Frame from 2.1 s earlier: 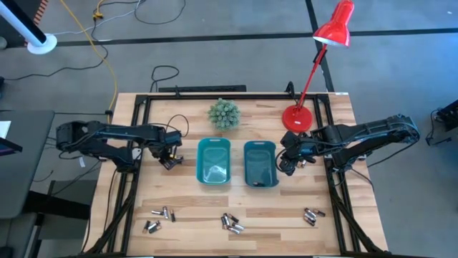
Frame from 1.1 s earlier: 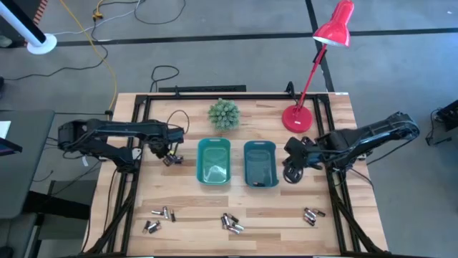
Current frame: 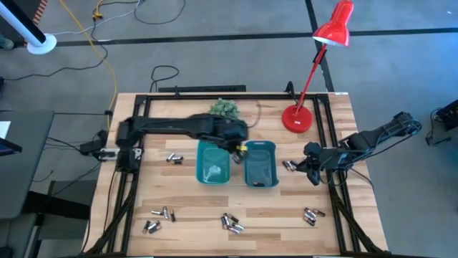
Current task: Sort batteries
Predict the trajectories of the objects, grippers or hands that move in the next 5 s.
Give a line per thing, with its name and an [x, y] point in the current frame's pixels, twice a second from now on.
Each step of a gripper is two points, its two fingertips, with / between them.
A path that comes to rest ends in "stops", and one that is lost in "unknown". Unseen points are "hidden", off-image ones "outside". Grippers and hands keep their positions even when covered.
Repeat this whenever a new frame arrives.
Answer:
black battery: [235, 156] [252, 165] [259, 168] stops
robot's left gripper: [239, 143]/[240, 145] [259, 159]/[260, 161] [257, 163]/[259, 164] [257, 161]/[260, 165] [252, 141]/[255, 146] [209, 128]/[213, 133] [174, 146]/[178, 148] [167, 150]/[171, 153] [168, 151]/[171, 154] [168, 154]/[171, 157] [167, 156]/[169, 157]

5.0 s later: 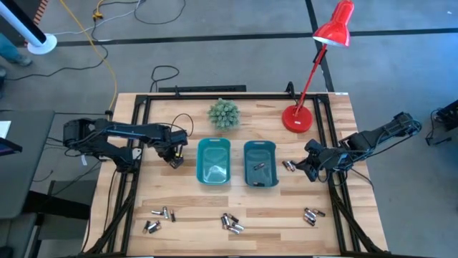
robot's left gripper: [167, 156]/[169, 157] [170, 148]/[171, 149] [193, 137]/[194, 138] [214, 158]/[214, 160] [217, 166]/[218, 168] [218, 163]/[221, 170] [218, 152]/[221, 159] [186, 140]/[189, 147] [175, 149]/[177, 156] [176, 150]/[178, 157] [180, 150]/[181, 157]

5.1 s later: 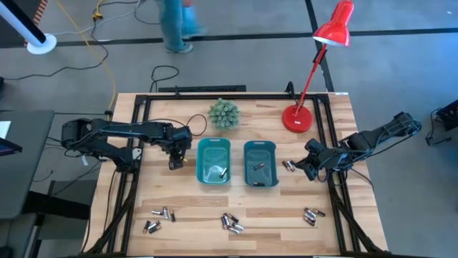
robot's left gripper: [180, 150]/[181, 157] [180, 152]/[181, 159] [180, 151]/[180, 158] [180, 151]/[180, 158] [180, 152]/[180, 159] [179, 151]/[180, 158] [179, 153]/[179, 160] [177, 154]/[179, 161] [178, 155]/[179, 156] [182, 144]/[183, 146] [205, 145]/[206, 146]

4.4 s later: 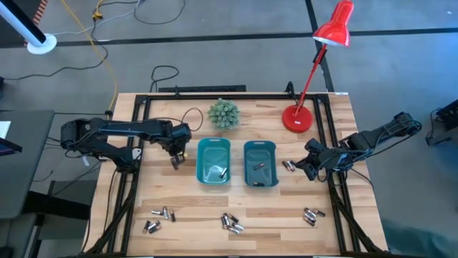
robot's left gripper: [179, 147]/[180, 149] [201, 141]/[201, 143] [214, 157]/[215, 159] [217, 163]/[218, 165] [215, 160]/[219, 166] [217, 153]/[220, 159] [193, 143]/[198, 149] [170, 153]/[178, 153] [172, 169]/[179, 165] [171, 170]/[178, 167] [174, 168]/[175, 168]

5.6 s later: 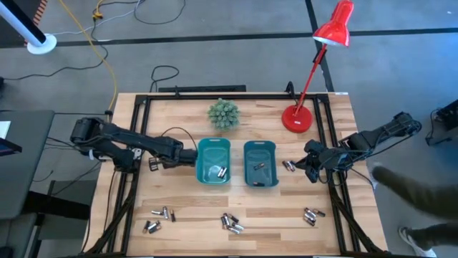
black battery: [259, 166] [259, 166] [259, 166] [259, 166] [263, 171] [266, 175] stops
robot's left gripper: [173, 162]/[175, 162] [195, 141]/[196, 141] [239, 136]/[241, 137] [257, 156]/[259, 157] [254, 159]/[258, 162] [254, 158]/[258, 161] [246, 143]/[250, 146] [223, 133]/[227, 137] [211, 149]/[216, 152] [190, 146]/[194, 149] [181, 147]/[185, 150]
robot's right gripper: [296, 167]/[297, 164] [296, 167]/[297, 164] [296, 167]/[297, 164] [296, 167]/[297, 164] [296, 167]/[297, 164] [296, 167]/[297, 164] [296, 167]/[297, 164] [296, 167]/[297, 164] [296, 167]/[297, 164] [291, 156]/[293, 154] [286, 147]/[292, 145]

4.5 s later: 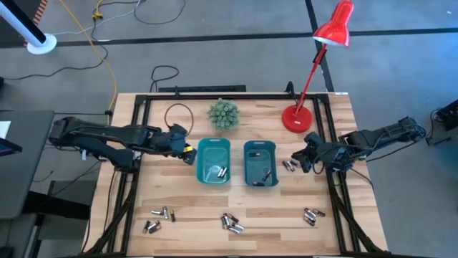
robot's left gripper: [190, 146]/[194, 149] [181, 147]/[185, 150] [180, 146]/[183, 150] [176, 143]/[178, 147] [174, 143]/[176, 147] stops
robot's right gripper: [291, 156]/[293, 154] [286, 147]/[292, 145] [296, 149]/[305, 151] [300, 159]/[309, 162] [303, 160]/[310, 163] [300, 161]/[306, 164] [300, 163]/[303, 164] [303, 160]/[305, 161] [300, 157]/[302, 158] [293, 150]/[294, 150] [267, 139]/[269, 138]

